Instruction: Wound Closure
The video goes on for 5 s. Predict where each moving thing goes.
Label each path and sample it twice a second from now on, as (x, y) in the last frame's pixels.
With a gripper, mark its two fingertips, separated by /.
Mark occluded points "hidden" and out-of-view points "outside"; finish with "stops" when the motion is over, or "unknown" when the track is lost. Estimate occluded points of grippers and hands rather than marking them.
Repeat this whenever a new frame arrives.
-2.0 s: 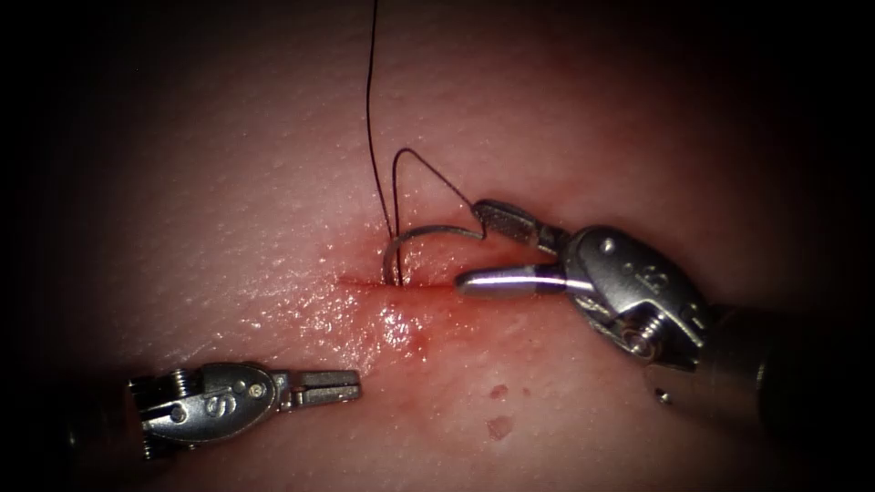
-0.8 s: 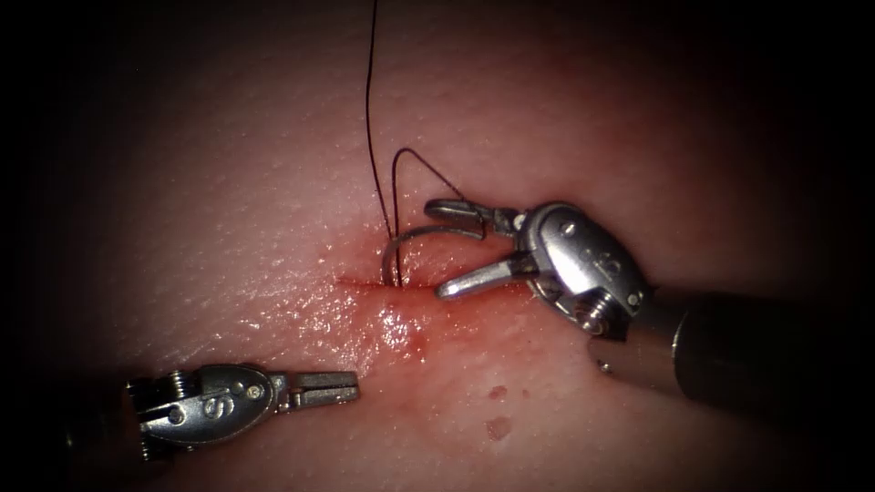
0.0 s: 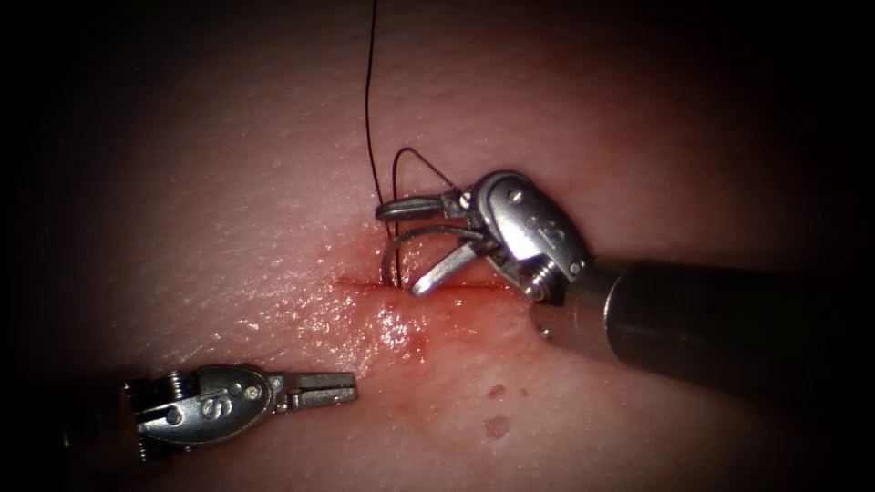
left gripper: (354, 379)/(355, 395) (353, 380)/(354, 395) (353, 380)/(354, 396) (355, 379)/(357, 395) (355, 379)/(358, 395) (355, 379)/(358, 395) (355, 379)/(358, 395) (355, 379)/(357, 395) (355, 379)/(357, 395) (351, 362)/(353, 378) (354, 355)/(356, 371)
right gripper: (379, 213)/(413, 291) (383, 213)/(394, 243) (386, 215)/(394, 239) (396, 195)/(394, 220) (400, 184)/(398, 228) (402, 177)/(403, 243) (405, 169)/(407, 258) (373, 213)/(395, 301) (366, 210)/(375, 261) (376, 188)/(375, 222) (378, 194)/(370, 220)

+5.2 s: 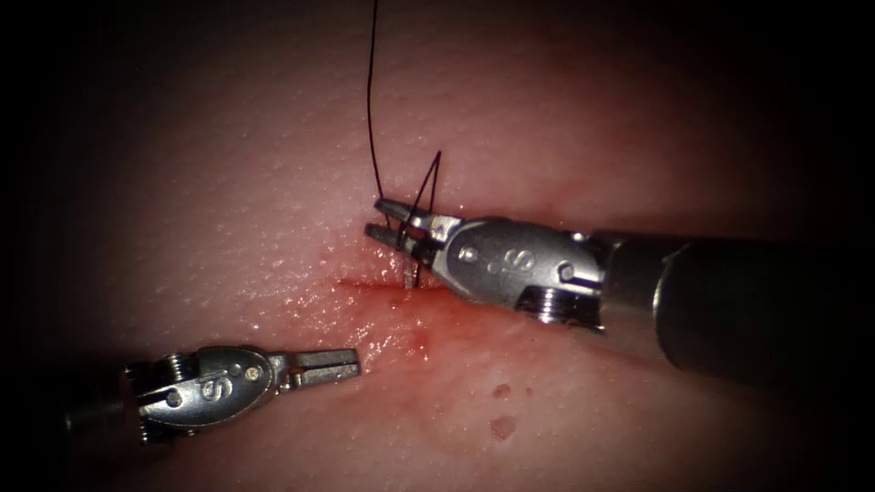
curved suture needle: (410, 251) (413, 245) (419, 240) (423, 238) (418, 243) (415, 248) (405, 258) (398, 268) (397, 275) (395, 283) (401, 269)
black suture thread: (401, 165) (404, 161) (409, 159) (412, 160) (409, 163) (406, 168) (401, 172) (398, 178) (396, 186) (394, 194) (398, 184)
left gripper: (357, 355)/(360, 370) (388, 367)/(390, 383) (414, 376)/(417, 391) (427, 378)/(429, 393) (423, 381)/(425, 396) (420, 386)/(421, 402) (419, 392)/(420, 409) (410, 400)/(412, 416) (397, 407)/(399, 424) (384, 415)/(385, 432) (377, 414)/(378, 431)
right gripper: (377, 204)/(366, 230) (388, 199)/(375, 219) (399, 197)/(388, 211) (401, 207)/(395, 216) (392, 227)/(388, 235) (390, 241)/(387, 250) (380, 256)/(377, 265) (372, 269)/(369, 277) (370, 280)/(367, 289) (368, 292)/(365, 300) (372, 277)/(370, 286)

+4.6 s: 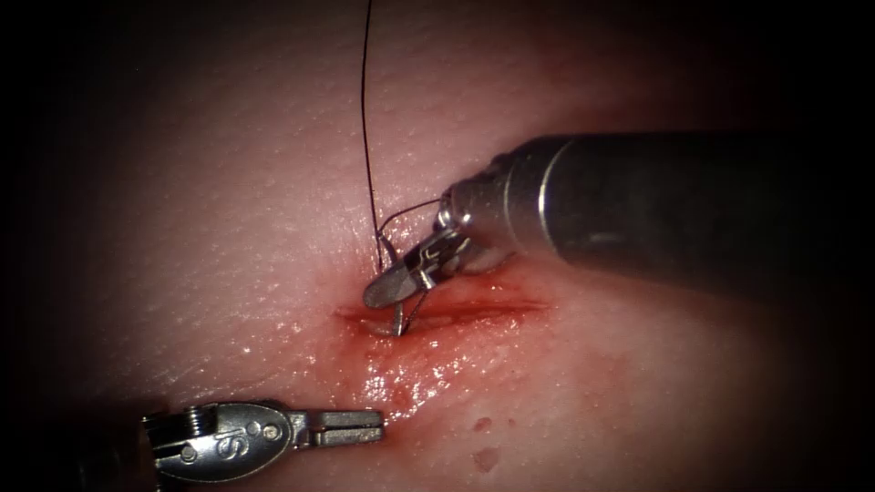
curved suture needle: (395, 284) (403, 265) (379, 254) (370, 252) (367, 257) (351, 265) (347, 261) (358, 250) (369, 242) (375, 237) (392, 236)
black suture thread: (394, 195) (400, 182) (382, 173) (377, 170) (376, 173) (364, 179) (360, 176) (367, 166) (374, 159) (379, 156) (390, 160)
left gripper: (381, 417)/(383, 433) (376, 414)/(377, 430) (378, 406)/(380, 423) (381, 400)/(381, 417) (379, 399)/(379, 416) (377, 398)/(377, 414) (376, 398)/(376, 414) (375, 399)/(376, 415) stops
right gripper: (368, 294)/(365, 302) (374, 273)/(371, 282) (370, 283)/(367, 291) (370, 298)/(367, 305) (368, 286)/(359, 301) (361, 261)/(343, 291) (352, 239)/(331, 294) (346, 219)/(328, 291) (343, 204)/(328, 264) (340, 193)/(325, 229) (353, 195)/(342, 214)

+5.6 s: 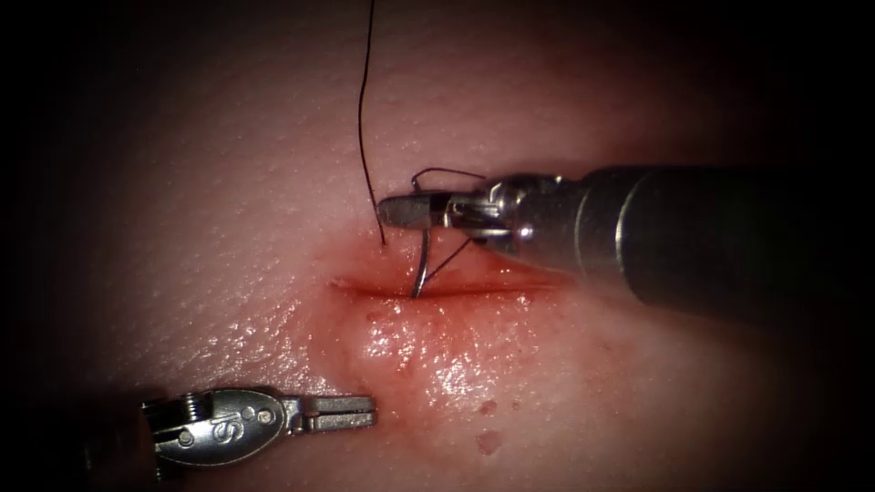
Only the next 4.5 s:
curved suture needle: (421, 236) (410, 242) (408, 247) (405, 254) (401, 260) (397, 265) (380, 311) (378, 328) stops
black suture thread: (407, 171) (406, 170) (405, 174) (404, 178) (403, 182) (402, 185) (390, 195) stops
left gripper: (373, 403)/(373, 420) (375, 404)/(375, 420) (376, 407)/(377, 423) (378, 411)/(379, 427) (381, 415)/(382, 431) (384, 419)/(385, 435) (384, 413)/(384, 429) stops
right gripper: (381, 206)/(377, 212) (366, 209)/(363, 214) (364, 215)/(362, 220) (360, 223)/(357, 228) (355, 230)/(353, 236) (351, 238)/(348, 243) (337, 280)/(334, 285) (336, 292)/(333, 297) (338, 296)/(335, 302) (339, 299)/(336, 305)

